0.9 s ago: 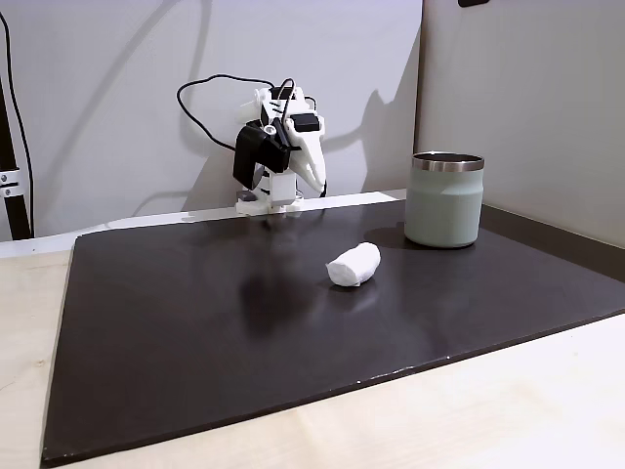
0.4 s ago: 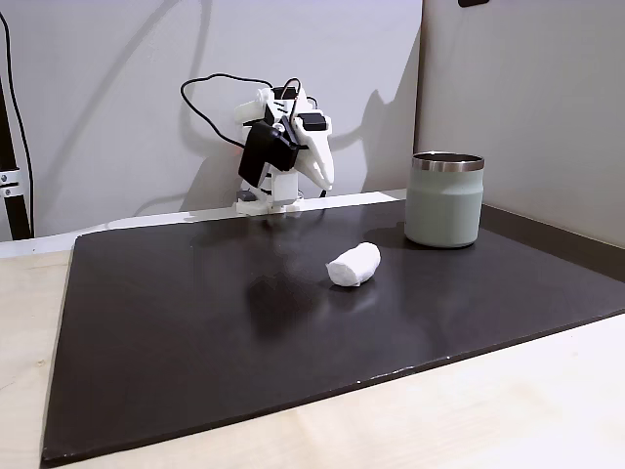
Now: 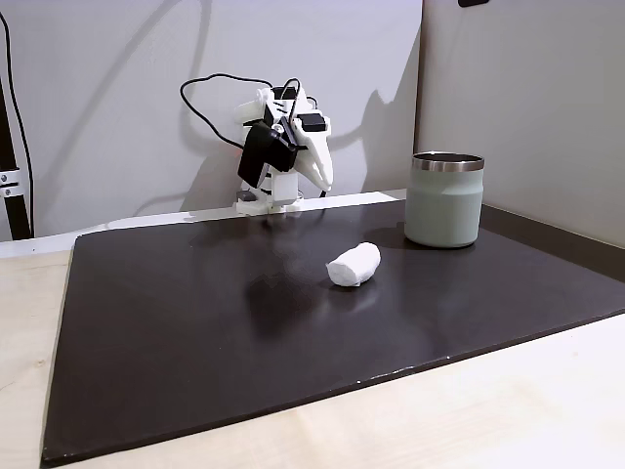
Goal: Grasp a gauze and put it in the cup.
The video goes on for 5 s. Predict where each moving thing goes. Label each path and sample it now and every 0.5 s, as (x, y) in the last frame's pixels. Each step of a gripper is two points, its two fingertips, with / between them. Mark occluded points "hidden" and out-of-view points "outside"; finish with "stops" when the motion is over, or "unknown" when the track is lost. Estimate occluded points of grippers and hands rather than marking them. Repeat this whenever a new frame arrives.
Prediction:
white gauze roll: (353, 265) (353, 265) (353, 265) (353, 265) (353, 265) (351, 264) (340, 259) (345, 163) (368, 99) (424, 110) (440, 117)
white robot gripper: (328, 191)/(324, 189) (330, 150)/(325, 149) (349, 187)/(330, 182) (368, 223)/(335, 216) (386, 260)/(342, 250) (377, 276)/(345, 262) (358, 271)/(340, 260) (365, 180)/(343, 170) (387, 115)/(364, 108) (435, 122)/(414, 116) (448, 129)/(430, 124)

